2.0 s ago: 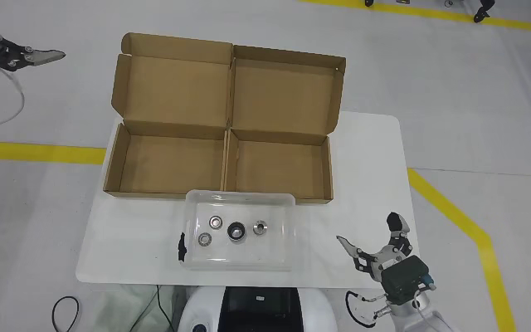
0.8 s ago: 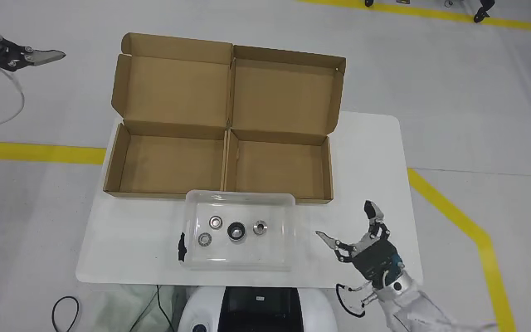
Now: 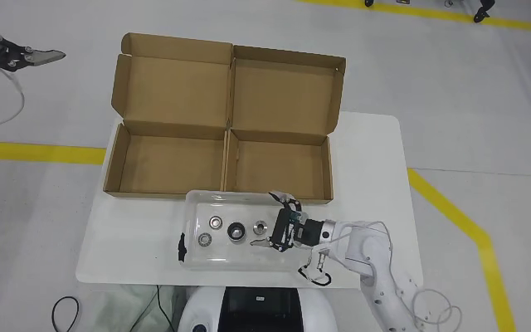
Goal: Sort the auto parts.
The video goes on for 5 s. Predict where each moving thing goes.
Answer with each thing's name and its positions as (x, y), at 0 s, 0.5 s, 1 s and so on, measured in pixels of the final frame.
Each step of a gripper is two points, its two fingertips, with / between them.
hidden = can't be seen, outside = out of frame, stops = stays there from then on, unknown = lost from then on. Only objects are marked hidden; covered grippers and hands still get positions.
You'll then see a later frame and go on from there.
large dark cylindrical bearing: (236, 232) (236, 232) (236, 232) (236, 232) (236, 232) (236, 232) (236, 232) (236, 232) (231, 229) (220, 222) (206, 207)
robot's right gripper: (253, 249)/(270, 193) (251, 248)/(268, 192) (251, 248)/(268, 192) (243, 253)/(252, 196) (238, 254)/(241, 206) (241, 258)/(243, 209) (237, 257)/(236, 214) (235, 253)/(234, 218) (232, 243)/(232, 222) (216, 238)/(217, 216) (199, 225)/(201, 201)

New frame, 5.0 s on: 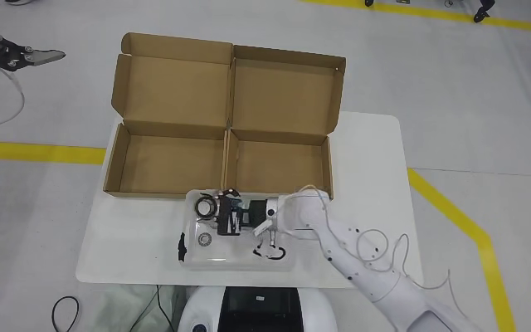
large dark cylindrical bearing: (206, 207) (201, 180) (210, 151) (220, 122) (228, 125) (232, 135) (235, 144) (240, 149) (246, 154) (247, 159) (248, 163)
robot's right gripper: (199, 225)/(201, 201) (193, 200)/(197, 172) (199, 166)/(203, 131) (208, 145)/(216, 104) (223, 150)/(234, 110) (225, 163)/(234, 131) (223, 162)/(232, 135) (229, 164)/(237, 143) (238, 166)/(247, 150) (236, 170)/(245, 155) (238, 172)/(247, 158)

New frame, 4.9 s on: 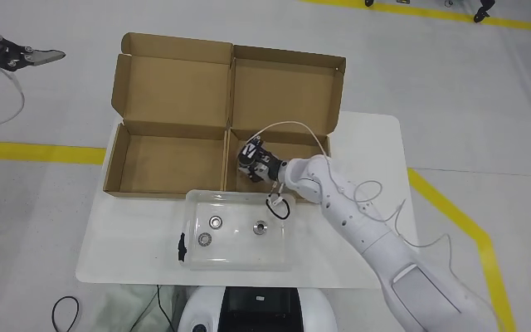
small silver cylindrical bearing: (260, 227) (260, 227) (260, 227) hidden (260, 227) (260, 227) (260, 227) (258, 227) (241, 227) (205, 212) (205, 159)
robot's right gripper: (238, 171)/(247, 158) (234, 180)/(252, 150) (226, 185)/(244, 140) (229, 242)/(229, 193) (243, 255)/(244, 213) (254, 257)/(258, 217) (255, 247)/(257, 222) (257, 237)/(258, 229) (239, 235)/(239, 226) (204, 221)/(205, 211) (200, 170)/(202, 159)

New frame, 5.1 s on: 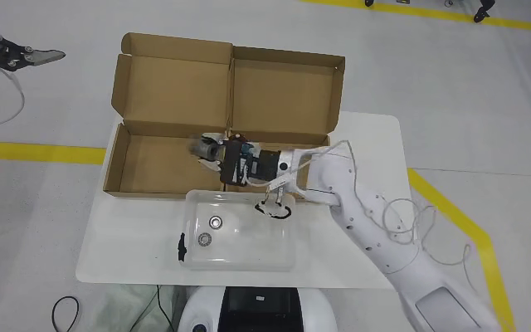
small silver cylindrical bearing: (205, 149) (212, 135) (219, 122) (226, 109) (239, 129) (253, 149) (265, 164) (271, 169) stops
robot's right gripper: (199, 161)/(201, 150) (196, 127)/(200, 114) (202, 116)/(207, 101) (217, 122)/(223, 108) (235, 138)/(240, 128) (252, 154)/(257, 146) (260, 169)/(265, 162) (268, 178)/(272, 171) (268, 177)/(273, 171) (263, 179)/(278, 159) (249, 178)/(263, 151)

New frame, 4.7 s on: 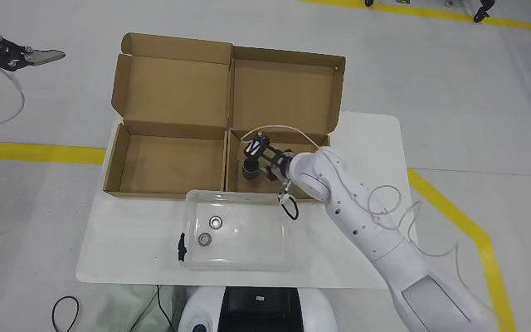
tapered roller bearing: (216, 222) (216, 222) (216, 222) (216, 222) (216, 222) (216, 222) (216, 222) (216, 222) (214, 222) (206, 219) (189, 207)
robot's right gripper: (260, 174)/(275, 153) (233, 193)/(244, 162) (209, 234)/(215, 198) (206, 234)/(213, 198) (206, 234)/(212, 199) (210, 242)/(214, 215) (214, 239)/(220, 214) (213, 239)/(217, 214) (212, 227)/(213, 220) (199, 223)/(201, 216) (184, 219)/(185, 212)

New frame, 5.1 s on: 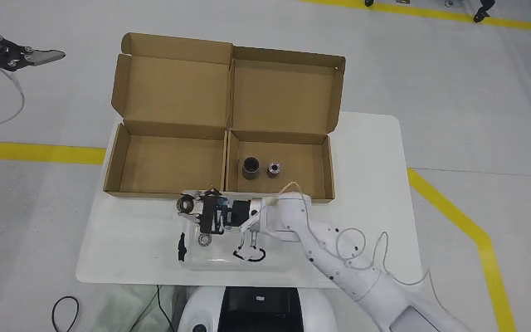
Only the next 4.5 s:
tapered roller bearing: (185, 204) (183, 177) (210, 140) (212, 117) (216, 136) (220, 156) (212, 162) (200, 166) (189, 170) (190, 170)
robot's right gripper: (179, 215)/(181, 207) (176, 189)/(177, 180) (201, 153)/(204, 142) (203, 132)/(206, 120) (219, 126)/(223, 115) (219, 163)/(221, 154) (187, 187)/(189, 179) (181, 187)/(182, 181) (179, 182)/(180, 176) (180, 182)/(182, 169)

